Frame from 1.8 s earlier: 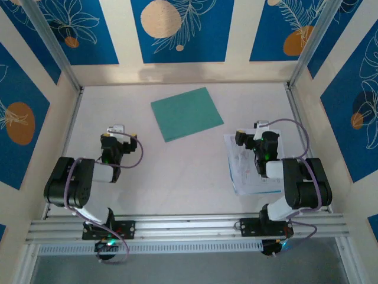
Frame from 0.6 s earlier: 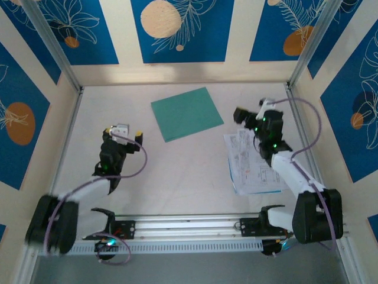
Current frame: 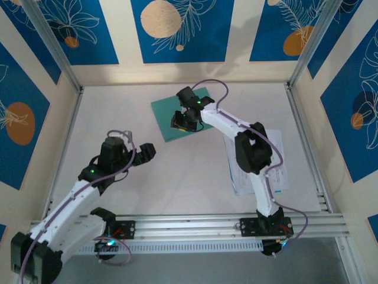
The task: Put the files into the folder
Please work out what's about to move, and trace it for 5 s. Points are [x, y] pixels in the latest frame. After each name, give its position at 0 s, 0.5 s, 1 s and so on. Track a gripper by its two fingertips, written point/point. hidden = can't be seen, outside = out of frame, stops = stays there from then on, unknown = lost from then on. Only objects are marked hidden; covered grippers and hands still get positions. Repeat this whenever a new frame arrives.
green folder: [187, 114] [187, 114] [186, 126] [185, 139] [184, 150] [184, 151] stops
robot's left gripper: [137, 154]/[153, 148] [138, 162]/[152, 156] [137, 164]/[150, 159] [145, 146]/[160, 144] [160, 135]/[174, 138] [161, 143]/[168, 144] [158, 156]/[161, 155] [158, 158]/[161, 157] [153, 157]/[163, 153] [162, 190]/[171, 182] [170, 188]/[175, 180]
robot's right gripper: [174, 126]/[181, 128] [171, 130]/[177, 132] [172, 151]/[178, 152] [187, 173]/[196, 172] [200, 158]/[208, 161] [201, 153]/[209, 158] [198, 144]/[207, 148] [201, 149]/[210, 154] [201, 154]/[209, 159] stops

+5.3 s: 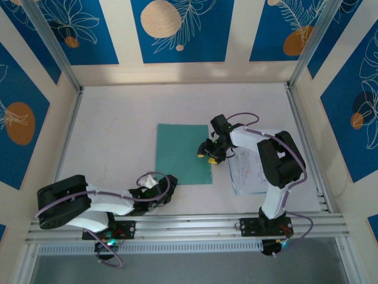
robot's left gripper: [172, 184]/[175, 178] [177, 180]/[178, 175] [181, 178]/[181, 175] [183, 175]/[183, 175] [186, 171]/[186, 171] [187, 170]/[187, 170] [188, 169]/[188, 169] [186, 176]/[187, 171] [174, 166]/[189, 167] [182, 157]/[196, 168] [194, 157]/[196, 159]
robot's right gripper: [200, 156]/[209, 161] [200, 156]/[209, 161] [199, 155]/[208, 161] [199, 154]/[208, 160] [201, 151]/[211, 158] [208, 146]/[217, 154] [205, 149]/[210, 155] [201, 148]/[202, 149] [197, 141]/[198, 142] stops

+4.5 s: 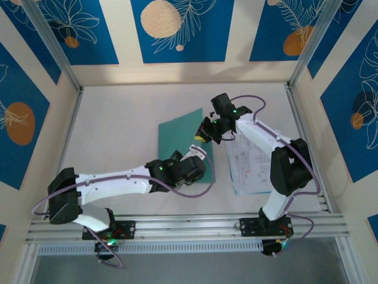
green folder: [185, 149] [186, 149] [186, 150] [184, 152] [178, 153] [168, 157] [162, 160] [165, 163] stops
white sheet with black drawings: [261, 160] [261, 160] [261, 160] [261, 160] [261, 160] [261, 160] [261, 160] [261, 160] [260, 160] [257, 158] [254, 157]
robot's left gripper: [182, 156]/[196, 168] [194, 157]/[196, 158] [188, 156]/[188, 156] [180, 155]/[180, 155] [163, 153]/[163, 153] [127, 165]/[132, 164] [105, 182]/[116, 176] [113, 167]/[125, 162] [185, 159]/[189, 158] [202, 165]/[203, 165] [203, 166]/[204, 166]
robot's right gripper: [196, 138]/[197, 139] [197, 139]/[197, 139] [208, 125]/[219, 136] [202, 159]/[204, 161] [195, 160]/[196, 160] [197, 161]/[197, 161] [197, 160]/[198, 161] [198, 159]/[199, 160] [224, 147]/[227, 150] [247, 164]/[248, 166] [249, 169]/[250, 171]

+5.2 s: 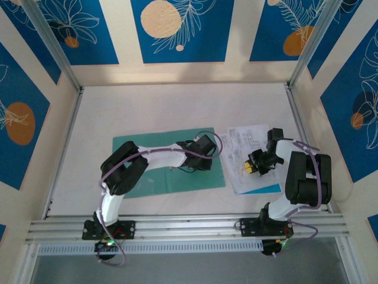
green folder: [167, 162] [168, 162] [167, 162] [161, 161] stops
white sheet with black drawings: [253, 156] [252, 156] [251, 156] [242, 154] [240, 154] [240, 154] [240, 154] [242, 151] [244, 149] stops
white printed sheet with red stamp: [248, 159] [247, 159] [246, 159] [238, 158] [237, 158] [237, 158] [237, 158] [239, 155] stops
robot's left gripper: [205, 165]/[206, 165] [210, 162]/[210, 162] [209, 161]/[209, 161] [199, 153]/[199, 153] [194, 149]/[201, 150] [197, 164]/[207, 163] [216, 176]/[227, 171] [224, 176]/[231, 173] [234, 168]/[237, 168] [216, 170]/[227, 167] [161, 182]/[173, 178]
robot's right gripper: [246, 168]/[247, 169] [253, 165]/[253, 167] [270, 171]/[271, 172] [253, 171]/[253, 173] [262, 167]/[263, 169] [246, 160]/[253, 169] [248, 158]/[253, 165] [248, 158]/[253, 165] [252, 155]/[256, 163] [242, 172]/[248, 177] [229, 182]/[236, 184]

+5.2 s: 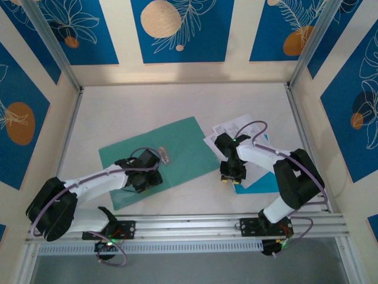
green folder: [158, 162] [159, 159] [161, 154] [162, 153] [163, 152] [169, 149] [176, 147] [178, 147] [179, 147] [179, 149] [176, 152]
white sheet with black drawings: [245, 147] [245, 147] [244, 147] [244, 147] [241, 143] [232, 140] [233, 138] [232, 140] [231, 143] [229, 146] [228, 149]
white printed sheet with red stamp: [241, 154] [241, 154] [240, 153] [240, 151] [236, 145] [224, 141] [225, 140] [224, 142] [223, 145] [222, 148] [221, 152]
blue notebook: [252, 163] [252, 163] [251, 163] [249, 162] [240, 158] [223, 155] [225, 153] [224, 155] [224, 157] [223, 159] [223, 163]
robot's left gripper: [147, 186]/[158, 181] [138, 182]/[149, 177] [137, 172]/[148, 169] [139, 161]/[150, 159] [143, 159]/[151, 159] [152, 153]/[158, 153] [164, 150]/[171, 151] [176, 150]/[183, 151] [185, 157]/[192, 158] [184, 169]/[190, 170] [180, 171]/[190, 172]
robot's right gripper: [227, 181]/[234, 182] [229, 182]/[235, 183] [230, 183]/[232, 183] [230, 180]/[230, 180] [216, 163]/[216, 163] [194, 164]/[194, 164] [229, 138]/[237, 143] [233, 147]/[240, 151] [227, 152]/[235, 156] [225, 154]/[233, 158] [224, 156]/[232, 160]

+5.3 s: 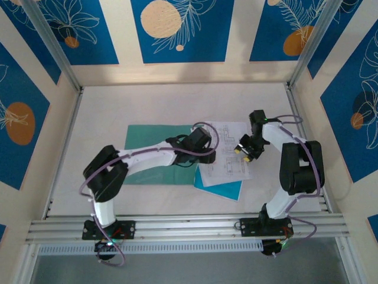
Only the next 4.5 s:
white sheet with black drawings: [227, 151] [227, 151] [227, 151] [227, 151] [225, 151] [216, 150] [186, 150] [173, 152] [169, 153] [169, 153]
robot's left gripper: [201, 155]/[212, 157] [204, 157]/[214, 159] [206, 158]/[215, 160] [207, 157]/[213, 158] [209, 157]/[212, 157] [200, 153]/[200, 153] [165, 155]/[165, 155] [152, 157]/[152, 157] [149, 159]/[149, 159] [149, 159]/[149, 159]
robot's right gripper: [238, 153]/[244, 158] [244, 157]/[250, 163] [244, 158]/[250, 163] [244, 158]/[249, 163] [244, 158]/[249, 163] [239, 149]/[251, 157] [218, 150]/[229, 155] [193, 148]/[204, 152] [184, 148]/[193, 151] [180, 149]/[189, 152]

